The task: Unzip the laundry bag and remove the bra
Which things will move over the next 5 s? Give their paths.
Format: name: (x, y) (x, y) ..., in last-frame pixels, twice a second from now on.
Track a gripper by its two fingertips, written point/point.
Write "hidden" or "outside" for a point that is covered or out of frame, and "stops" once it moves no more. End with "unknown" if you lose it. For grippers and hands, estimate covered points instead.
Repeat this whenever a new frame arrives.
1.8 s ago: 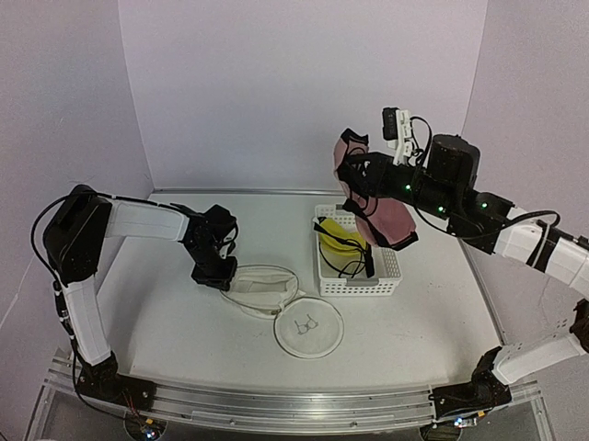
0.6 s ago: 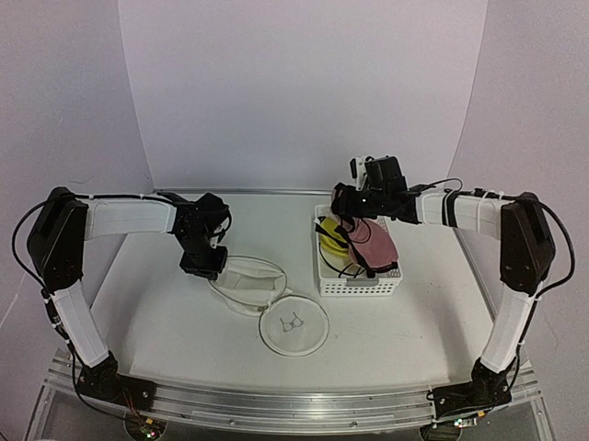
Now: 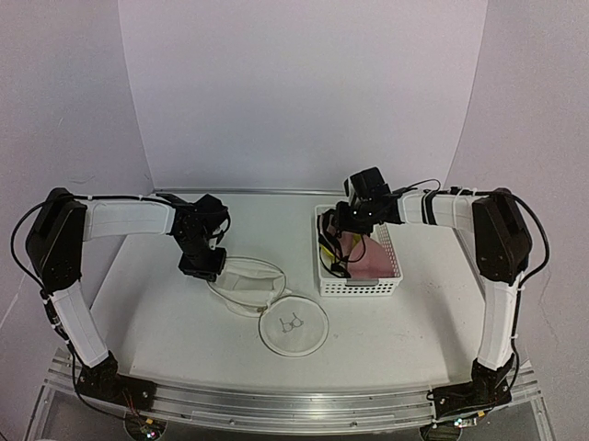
round white mesh laundry bag: (271, 306) (271, 306) (273, 307) (274, 311) (279, 313) (279, 315) (276, 319) (276, 312) (281, 301) (291, 293) (293, 280)
robot's left gripper: (213, 280)/(213, 280) (213, 279)/(213, 279) (215, 282)/(215, 282) (215, 298)/(216, 298) (223, 298)/(223, 298) (226, 296)/(226, 296) (226, 296)/(226, 296) (222, 300)/(222, 300) (215, 279)/(229, 279) (215, 255)/(233, 256) (235, 260)/(251, 266)
robot's right gripper: (333, 223)/(343, 224) (340, 196)/(356, 201) (327, 251)/(345, 253) (334, 314)/(353, 315) (323, 316)/(344, 315) (317, 318)/(334, 318) (321, 326)/(324, 326) (322, 312)/(322, 312) (320, 284)/(320, 284) (329, 271)/(330, 271) (320, 249)/(320, 249)

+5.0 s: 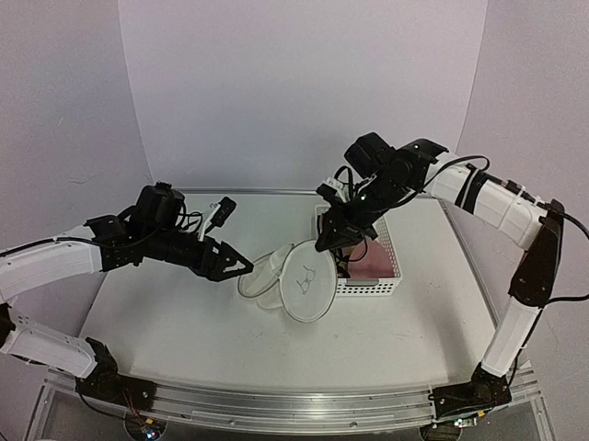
round white mesh laundry bag: (293, 279) (280, 284) (267, 288) (262, 289) (264, 289) (265, 288) (266, 286) (265, 276) (260, 274) (259, 277) (257, 279)
robot's left gripper: (237, 261)/(252, 268) (240, 285)/(257, 312) (249, 287)/(266, 325) (264, 307)/(277, 343) (272, 296)/(285, 317) (277, 302)/(278, 303) (274, 296)/(275, 297) (269, 271)/(269, 272) (255, 269)/(256, 269) (244, 278)/(249, 276) (218, 275)/(236, 270)
robot's right gripper: (318, 249)/(319, 250) (305, 253)/(306, 254) (303, 256)/(304, 256) (304, 258)/(305, 259) (307, 259)/(308, 259) (309, 259)/(312, 262) (317, 240)/(328, 253) (338, 238)/(351, 248) (349, 242)/(363, 246) (346, 241)/(360, 244) (344, 238)/(365, 242)

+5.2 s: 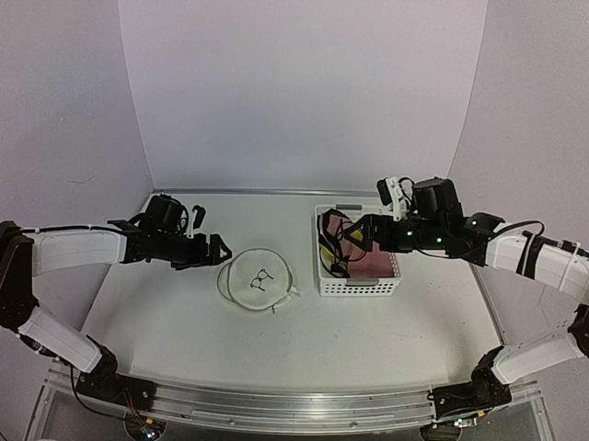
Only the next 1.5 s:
robot's left gripper: (202, 259)/(230, 254) (177, 214)/(209, 212) (132, 211)/(161, 200) (127, 206)/(154, 197)
robot's right gripper: (346, 234)/(373, 237) (370, 215)/(403, 218) (422, 212)/(450, 224) (444, 211)/(470, 223)

